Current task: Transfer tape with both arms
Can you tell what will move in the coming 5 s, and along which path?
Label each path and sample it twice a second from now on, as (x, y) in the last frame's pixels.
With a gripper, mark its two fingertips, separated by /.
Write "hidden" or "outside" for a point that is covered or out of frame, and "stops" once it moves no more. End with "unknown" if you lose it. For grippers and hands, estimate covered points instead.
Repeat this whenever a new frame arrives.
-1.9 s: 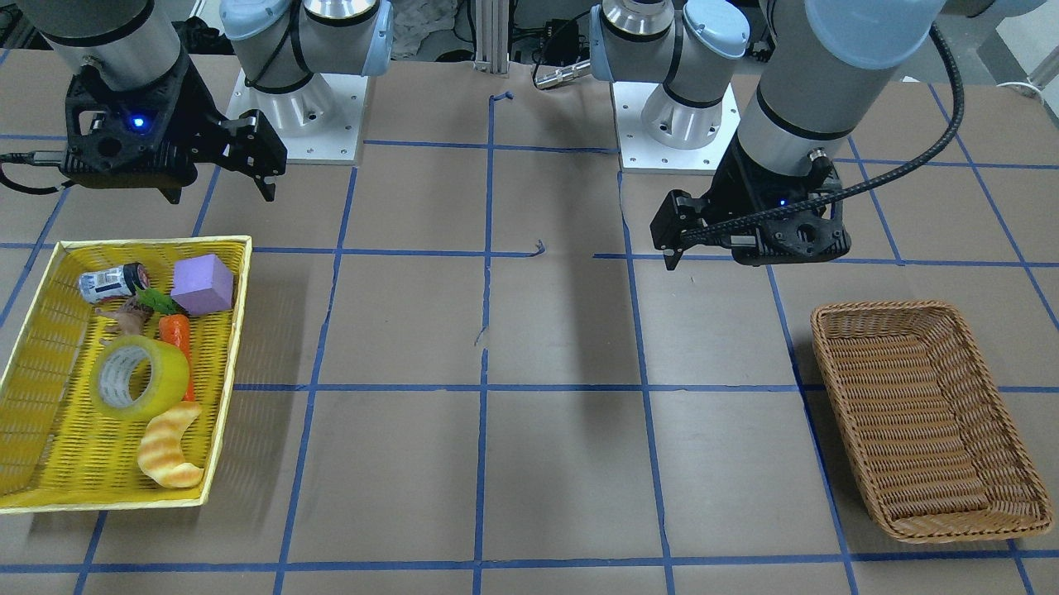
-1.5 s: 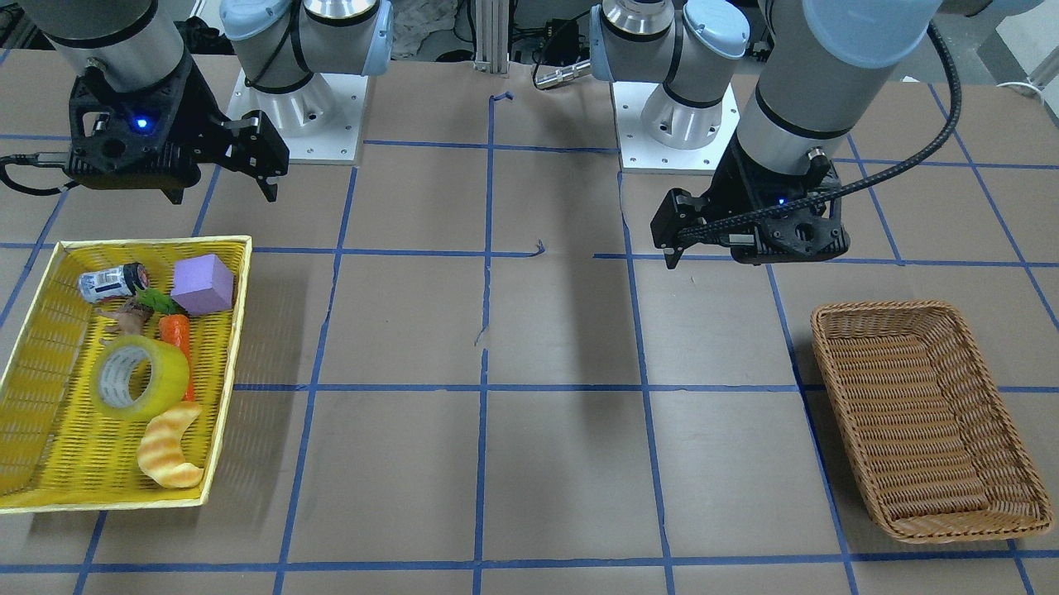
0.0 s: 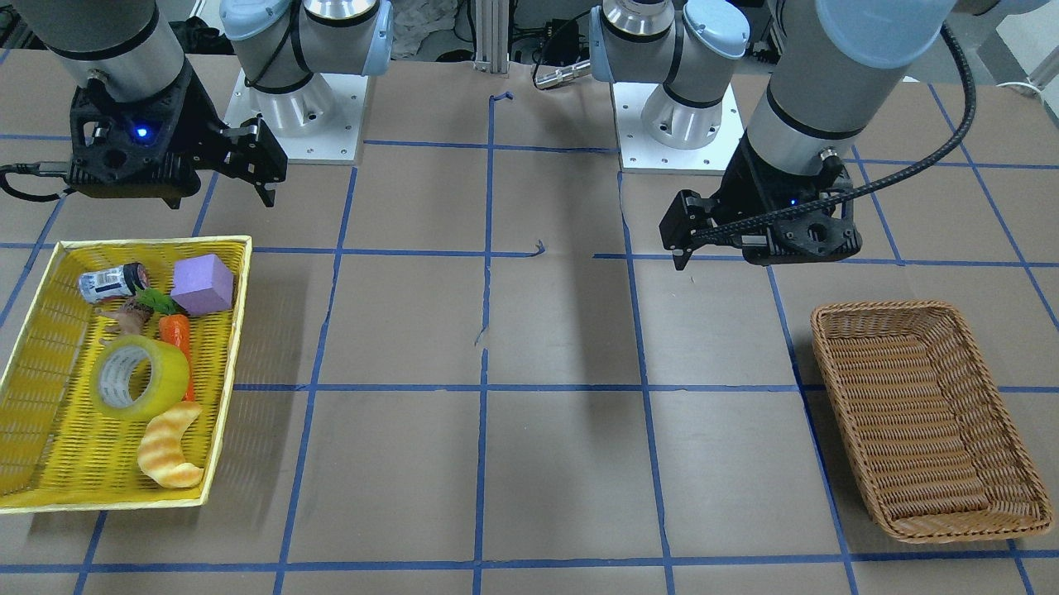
yellow tape roll: (141, 377) (141, 377) (141, 377) (141, 377) (127, 375) (110, 372) (120, 367) (264, 351) (408, 335) (520, 323) (533, 326)
robot's right gripper: (268, 204)/(182, 206) (254, 214)/(167, 214) (189, 267)/(107, 263) (166, 352)/(92, 351) (189, 368)/(129, 366) (172, 375)/(153, 374) (151, 370)/(134, 368) (337, 349)/(321, 347) (519, 329)/(505, 326) (561, 322)/(547, 320) (583, 315)/(533, 310)

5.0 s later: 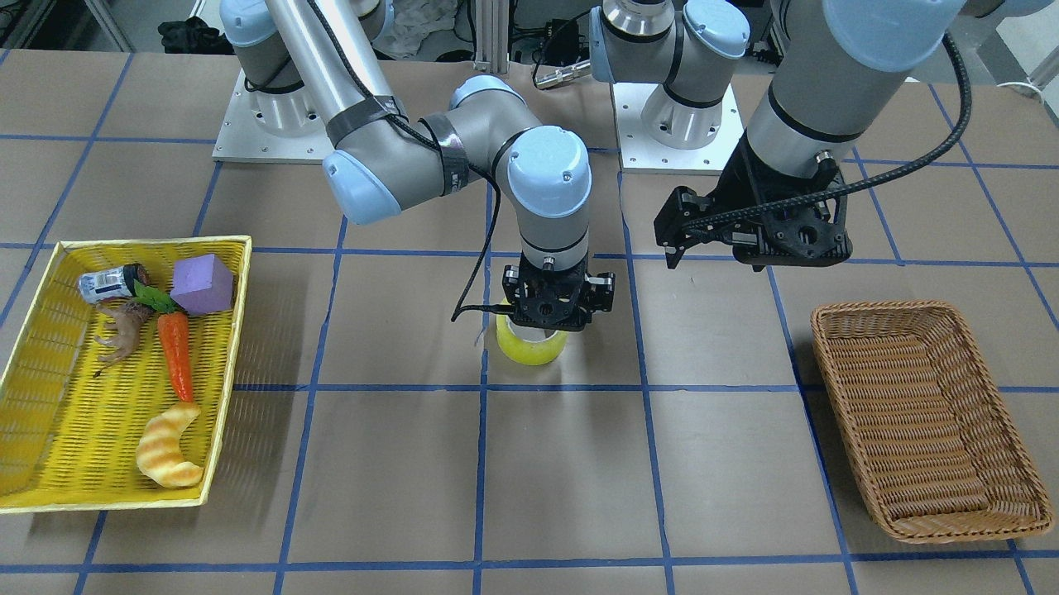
yellow tape roll: (533, 326) (533, 326) (533, 326) (533, 326) (533, 326) (533, 326) (538, 329) (575, 336) (691, 348) (811, 357) (921, 366)
robot's left gripper: (749, 264)/(672, 262) (726, 266)/(653, 263) (649, 297)/(583, 295) (603, 314)/(545, 310) (590, 314)/(536, 311) (584, 330)/(538, 326) (568, 331)/(554, 330) (605, 337)/(592, 336) (766, 350)/(751, 348) (925, 345)/(911, 342) (957, 374)/(942, 371)
robot's right gripper: (583, 315)/(536, 311) (496, 318)/(429, 316) (347, 279)/(271, 282) (318, 252)/(240, 253) (285, 249)/(203, 245) (286, 245)/(204, 242) (292, 247)/(210, 245) (293, 247)/(212, 245) (291, 249)/(209, 246) (297, 254)/(216, 251) (298, 257)/(218, 255)

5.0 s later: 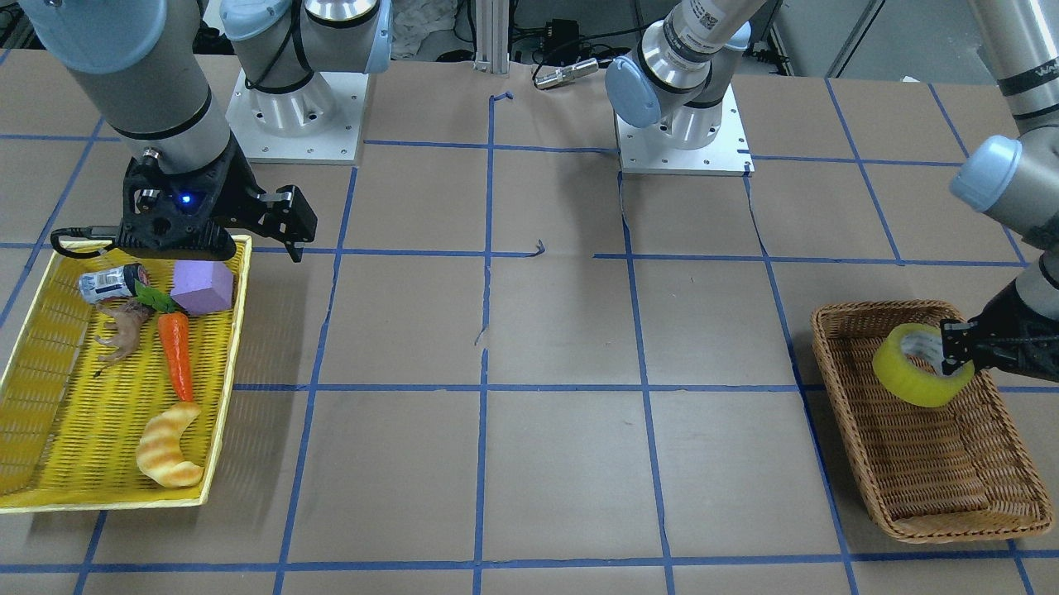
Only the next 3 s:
yellow tape roll: (922, 365) (914, 371) (906, 377) (898, 382) stops
robot's left gripper: (960, 372)/(945, 369) (939, 394)/(915, 389) (1017, 400)/(947, 394) (930, 368)/(856, 369) (780, 285)/(705, 289) (735, 247)/(659, 248) (725, 239)/(650, 238)

